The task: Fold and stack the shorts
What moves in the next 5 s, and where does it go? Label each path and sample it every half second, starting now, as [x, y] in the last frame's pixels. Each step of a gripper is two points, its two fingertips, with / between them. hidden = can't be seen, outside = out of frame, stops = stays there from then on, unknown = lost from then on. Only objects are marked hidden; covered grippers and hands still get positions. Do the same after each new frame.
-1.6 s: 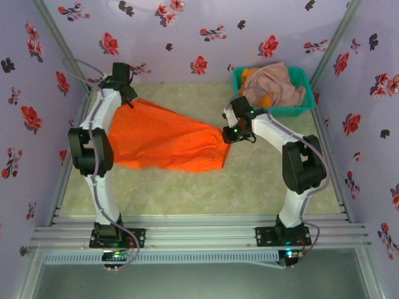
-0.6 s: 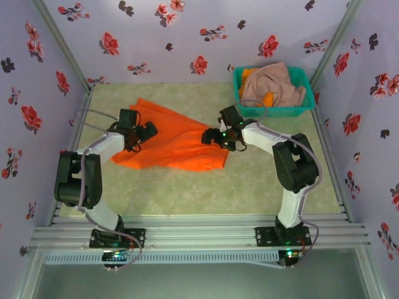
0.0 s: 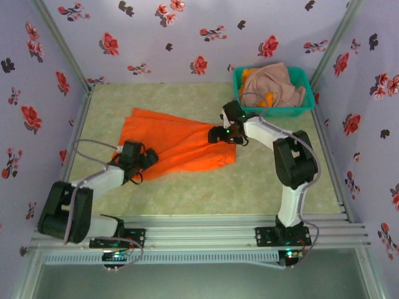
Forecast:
red-orange shorts: [168, 143] [169, 144] [169, 145] [170, 145] [185, 146] [211, 149] [217, 149] [214, 150] [210, 153] stops
robot's left gripper: [136, 168]/[152, 156] [132, 152]/[149, 142] [136, 150]/[154, 142] [135, 151]/[153, 143] [127, 143]/[146, 135] [142, 144]/[158, 138] [175, 155]/[189, 152] [184, 164]/[187, 163] [172, 168]/[178, 166] [158, 147]/[172, 141] [176, 151]/[188, 144]
robot's right gripper: [212, 140]/[230, 141] [235, 133]/[253, 139] [224, 145]/[237, 151] [225, 147]/[229, 148] [242, 140]/[243, 140] [273, 120]/[274, 119] [251, 112]/[252, 112] [214, 117]/[214, 116] [177, 145]/[186, 139] [188, 124]/[206, 124] [203, 136]/[221, 136]

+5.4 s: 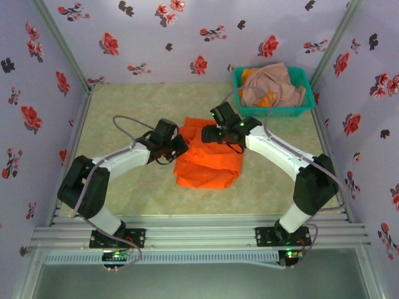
red-orange shorts: [208, 154] [203, 162] [203, 162] [203, 162] [203, 162] [203, 162] [203, 162] [202, 162] [201, 162] stops
robot's left gripper: [186, 149]/[186, 149] [175, 179]/[176, 178] [157, 153]/[168, 143] [158, 162]/[167, 153] [164, 160]/[169, 156] [168, 157]/[168, 157] [168, 157]/[168, 157] [169, 151]/[170, 151] [179, 129]/[179, 129] [173, 133]/[180, 129] [151, 125]/[164, 118]
robot's right gripper: [207, 136]/[225, 136] [208, 144]/[225, 144] [201, 148]/[218, 148] [177, 141]/[194, 139] [185, 146]/[200, 141] [186, 149]/[193, 140] [187, 154]/[190, 147] [189, 152]/[189, 151] [190, 139]/[190, 138] [186, 139]/[186, 139] [181, 138]/[186, 131]

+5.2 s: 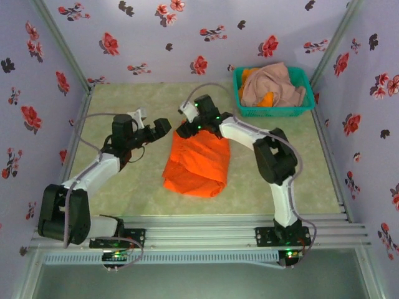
red-orange shorts: [198, 161] [197, 161] [196, 161] [216, 160] [241, 159] [259, 159] [271, 160] [284, 162] stops
dusty pink shorts: [272, 86] [272, 86] [272, 86] [272, 86] [272, 86] [272, 86] [272, 86] [272, 86] [273, 85] [274, 81] [263, 84]
robot's left gripper: [158, 130]/[171, 123] [190, 138]/[201, 129] [185, 155]/[197, 147] [183, 155]/[195, 147] [159, 136]/[171, 128] [156, 141]/[169, 134] [154, 141]/[167, 134] [152, 143]/[165, 137] [152, 148]/[165, 141] stops
robot's right gripper: [179, 130]/[188, 120] [213, 127]/[231, 127] [219, 147]/[234, 153] [215, 155]/[219, 157] [247, 145]/[248, 145] [301, 146]/[303, 146] [275, 108]/[300, 109] [249, 75]/[268, 79] [259, 81]/[259, 81] [270, 54]/[270, 54] [271, 35]/[271, 35]

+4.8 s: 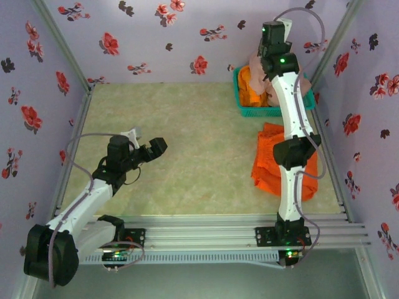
dusty pink shorts: [277, 77] [243, 95] [209, 113] [182, 127] [182, 127] [181, 126] [179, 118] [179, 132] [179, 145] stops
robot's left gripper: [152, 149]/[165, 142] [151, 147]/[165, 140] [141, 142]/[155, 136] [133, 146]/[149, 137] [146, 147]/[154, 136] [157, 137]/[157, 137] [153, 118]/[153, 118] [207, 162]/[218, 173] [158, 129]/[178, 132] [124, 160]/[138, 149] [131, 164]/[142, 154]
robot's right gripper: [276, 44]/[276, 44] [234, 19]/[235, 19] [185, 50]/[189, 49] [205, 112]/[222, 108] [186, 142]/[202, 138] [189, 129]/[194, 128] [190, 81]/[190, 81] [203, 72]/[214, 75] [213, 124]/[228, 125] [196, 170]/[213, 163] [193, 176]/[207, 170]

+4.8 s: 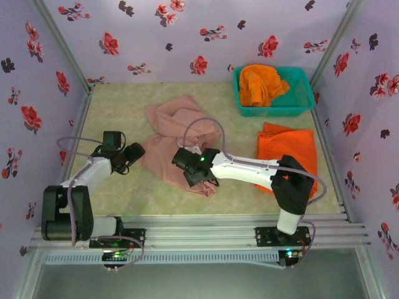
dusty pink shorts: [179, 145] [179, 144] [180, 141] [168, 116] [156, 90] [159, 118] [169, 137] [166, 132] [168, 138] [169, 145] [169, 143]
robot's left gripper: [129, 163]/[141, 152] [132, 164]/[140, 156] [137, 147]/[137, 147] [109, 77]/[109, 77] [58, 41]/[58, 41] [88, 133]/[88, 133] [90, 146]/[90, 146] [96, 110]/[96, 110] [96, 119]/[96, 119] [99, 140]/[99, 140] [98, 148]/[98, 148]
robot's right gripper: [194, 177]/[210, 169] [198, 176]/[203, 173] [203, 166]/[204, 166] [190, 81]/[191, 81] [212, 37]/[213, 37] [214, 130]/[215, 131] [211, 178]/[212, 178] [209, 157]/[210, 158] [207, 175]/[217, 179] [207, 149]/[225, 152] [204, 133]/[220, 137]

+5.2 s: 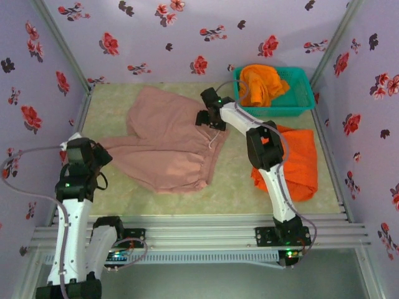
dusty pink shorts: [169, 141] [169, 139] [170, 138] [170, 138] [170, 138] [170, 135] [168, 134] [163, 134] [160, 133] [164, 128] [169, 127]
robot's left gripper: [99, 151]/[99, 151] [113, 158]/[113, 158] [112, 157]/[112, 157] [112, 156]/[112, 156] [112, 156]/[112, 156] [112, 156]/[112, 156] [95, 133]/[95, 133] [83, 112]/[83, 112] [107, 101]/[107, 101] [121, 80]/[121, 80] [122, 82]/[142, 75]
robot's right gripper: [202, 124]/[218, 127] [200, 115]/[216, 114] [208, 162]/[214, 142] [220, 178]/[220, 165] [218, 175]/[217, 166] [217, 170]/[216, 169] [219, 148]/[219, 147] [226, 140]/[226, 140] [232, 135]/[233, 135] [236, 124]/[236, 124] [227, 124]/[243, 123]

